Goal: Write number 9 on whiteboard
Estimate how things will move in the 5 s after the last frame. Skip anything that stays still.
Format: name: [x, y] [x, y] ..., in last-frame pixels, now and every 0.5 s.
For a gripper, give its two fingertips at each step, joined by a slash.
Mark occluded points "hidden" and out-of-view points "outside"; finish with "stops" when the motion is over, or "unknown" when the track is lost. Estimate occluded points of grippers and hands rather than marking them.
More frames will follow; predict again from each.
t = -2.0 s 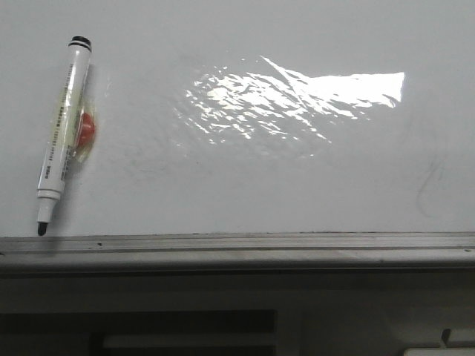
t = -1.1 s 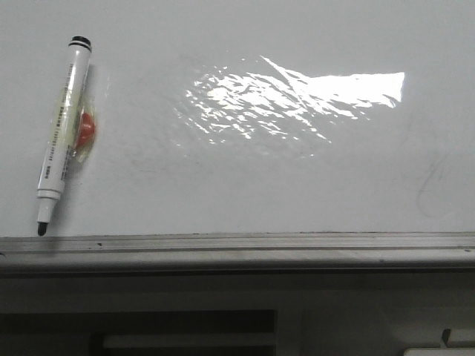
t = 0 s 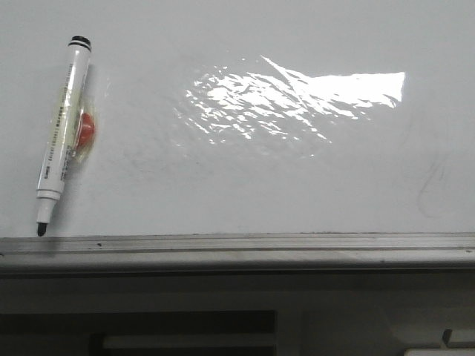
white marker with taped red magnet: [64, 133] [64, 133] [64, 133] [64, 133] [64, 133] [64, 133] [64, 133] [64, 133] [64, 133] [75, 131] [136, 107]
left gripper: outside outside outside outside outside outside [10, 108]/[0, 93] [80, 164]/[45, 150] [83, 175]/[55, 163] [86, 179]/[59, 166] [128, 177]/[97, 150]

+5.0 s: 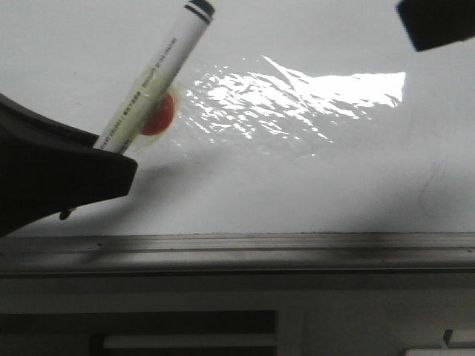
white marker with taped red magnet: [139, 106] [171, 108] [165, 100] [195, 55] [225, 10] [231, 0] [216, 17] [221, 41] [174, 80] [142, 92] [139, 99]
left gripper: [131, 177]/[99, 149] [154, 182]/[128, 145] [157, 172]/[129, 135] [119, 120]/[89, 82] [81, 68]/[49, 28] [27, 7]/[1, 0] [27, 7]/[0, 0] [27, 15]/[0, 0] [71, 131]/[40, 84] [148, 165]/[116, 120] [144, 154]/[114, 123]
right gripper: [408, 29]/[464, 19] [234, 68]/[301, 56] [190, 71]/[237, 71] outside outside outside outside [232, 0]/[258, 3] [180, 27]/[216, 38] [144, 44]/[186, 54] [143, 50]/[187, 62]

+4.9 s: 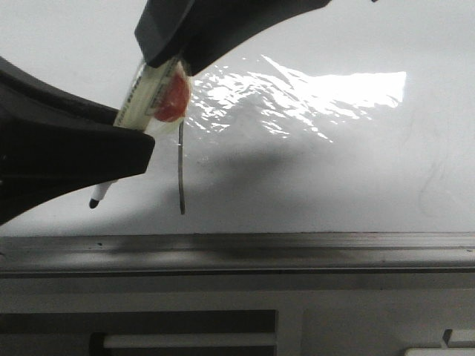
white marker with taped red magnet: [144, 97] [117, 106] [89, 115] [62, 125] [71, 129] stops
left gripper: [147, 154]/[119, 125] [126, 155]/[88, 113] [106, 155]/[57, 101] [85, 155]/[26, 89] [79, 104]/[30, 113] outside outside outside outside outside outside
right gripper: [145, 50]/[186, 61] [134, 53]/[197, 68] [124, 56]/[209, 75] [113, 59]/[220, 82] [170, 31]/[207, 41] [325, 31]/[344, 38] outside outside outside outside outside

